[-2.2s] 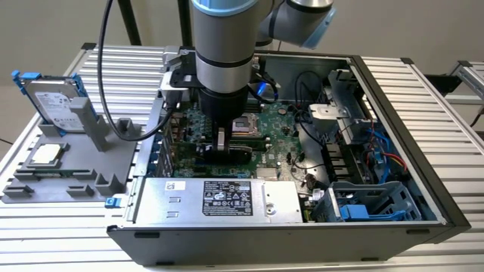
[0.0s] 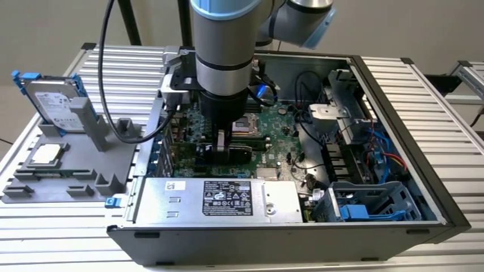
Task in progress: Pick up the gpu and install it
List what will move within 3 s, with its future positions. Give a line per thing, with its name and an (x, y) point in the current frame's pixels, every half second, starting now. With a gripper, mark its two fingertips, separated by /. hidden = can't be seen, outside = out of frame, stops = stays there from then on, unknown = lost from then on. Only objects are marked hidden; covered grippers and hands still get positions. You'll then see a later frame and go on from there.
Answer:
gripper: (221, 133)/(220, 169) (222, 129)/(220, 165) (222, 121)/(221, 157) (221, 136)/(221, 141) stops

